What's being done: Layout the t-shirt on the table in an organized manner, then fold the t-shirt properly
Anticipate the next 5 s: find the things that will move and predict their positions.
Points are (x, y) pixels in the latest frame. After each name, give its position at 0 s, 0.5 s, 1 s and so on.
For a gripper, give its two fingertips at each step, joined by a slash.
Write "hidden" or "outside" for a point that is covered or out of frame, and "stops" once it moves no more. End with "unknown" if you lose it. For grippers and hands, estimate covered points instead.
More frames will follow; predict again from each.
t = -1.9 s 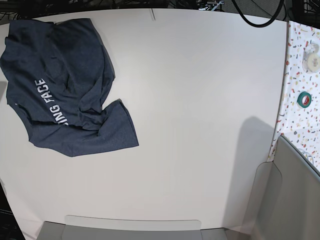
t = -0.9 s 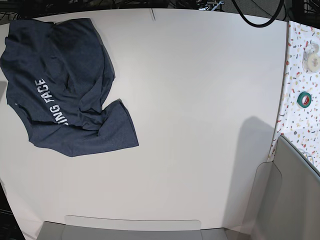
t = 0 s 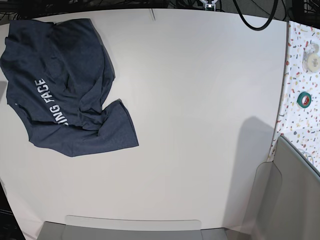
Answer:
robot's left gripper: outside outside (199, 6)/(198, 5) (200, 50)/(200, 50) (134, 64)/(134, 63) (114, 71)/(106, 64) (109, 91)/(99, 84) (107, 84)/(97, 79) (105, 78)/(96, 73) (102, 83)/(93, 78) (104, 78)/(97, 74)
robot's right gripper: outside outside (41, 9)/(41, 9) (20, 38)/(20, 38) outside (0, 56)/(0, 56) (19, 62)/(11, 58) (38, 62)/(29, 59) stops

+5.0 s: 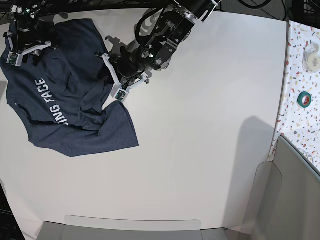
navy t-shirt: (64, 89) (79, 98) (93, 108) (103, 114) stops
robot's left gripper: (104, 78)/(97, 74) (124, 130)/(123, 130) (164, 158)/(164, 158) (193, 164)/(178, 168) (194, 154)/(177, 155) (208, 127)/(191, 127) (209, 109)/(192, 109) (208, 109)/(192, 109) (207, 104)/(191, 103) (166, 66)/(152, 58) (148, 95)/(125, 88)
robot's right gripper: (37, 60)/(29, 57) (36, 54)/(36, 54) (37, 52)/(36, 52) (39, 56)/(39, 56) (3, 98)/outside (14, 100)/(8, 109) outside (24, 86)/(18, 100) (34, 92)/(30, 105) (36, 91)/(36, 92) (36, 89)/(36, 90)

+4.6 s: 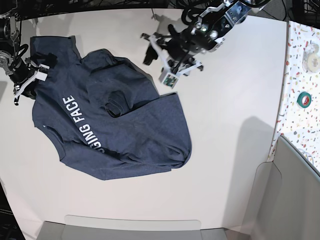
navy t-shirt: (104, 115) (104, 115) (104, 115) (104, 115) (105, 114) (111, 112) (122, 109) (124, 107) stops
robot's left gripper: (158, 69)/(143, 62) (144, 99)/(121, 92) (123, 101)/(101, 95) (128, 108)/(109, 104) (128, 119)/(127, 118) (196, 101)/(195, 102) (229, 94)/(227, 95) (248, 88)/(235, 97) (219, 89)/(202, 88) (221, 117)/(206, 117) (179, 104)/(166, 90)
robot's right gripper: (36, 91)/(36, 92) (36, 88)/(36, 89) (37, 87)/(37, 88) (37, 87)/(36, 88) (36, 87)/(36, 88) (34, 86)/(34, 87) (33, 84)/(32, 85) stops

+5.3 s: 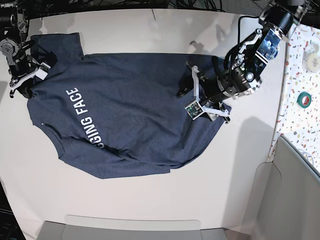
navy t-shirt: (124, 107) (124, 107) (124, 107) (124, 107) (125, 107) (126, 106) (127, 105) (127, 104) (127, 103) stops
robot's left gripper: (186, 107)/(176, 92) (169, 88)/(164, 72) (173, 104)/(168, 88) (174, 97)/(171, 81) (182, 91)/(181, 77) (198, 101)/(197, 86) (197, 90)/(196, 75) (194, 89)/(193, 77) (194, 83)/(192, 71) (190, 79)/(189, 67) (191, 68)/(191, 67)

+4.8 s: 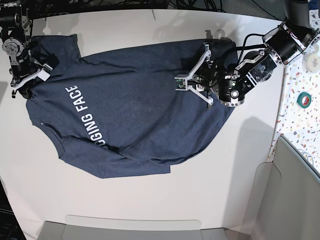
navy t-shirt: (128, 102) (131, 103) (152, 113) (173, 123) (200, 136) (211, 159) (205, 180) (212, 171) (222, 136) (219, 106) (213, 96)
robot's left gripper: (192, 70)/(192, 68) (194, 84)/(194, 83) (244, 121)/(244, 120) (270, 125)/(270, 125) (309, 133)/(308, 132) outside outside outside outside outside outside
robot's right gripper: (33, 83)/(33, 83) (34, 86)/(34, 87) (68, 90)/(68, 91) (74, 114)/(73, 115) (73, 148)/(71, 149) outside outside outside (110, 205)/(108, 205) (96, 147)/(94, 147) (17, 121)/(16, 121)

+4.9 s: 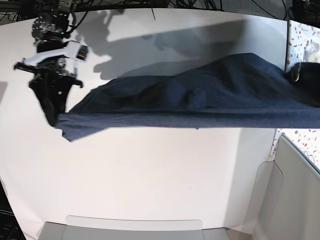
navy t-shirt: (206, 99) (234, 87) (260, 76) (262, 79) (264, 82) stops
robot's right gripper: (47, 124)/(45, 124) outside (78, 130)/(78, 130) (206, 85)/(196, 95) (224, 59)/(221, 72) (218, 68)/(216, 80) (226, 68)/(224, 80) (226, 80)/(224, 92) (224, 64)/(224, 75) (236, 72)/(236, 83) (232, 77)/(232, 77)

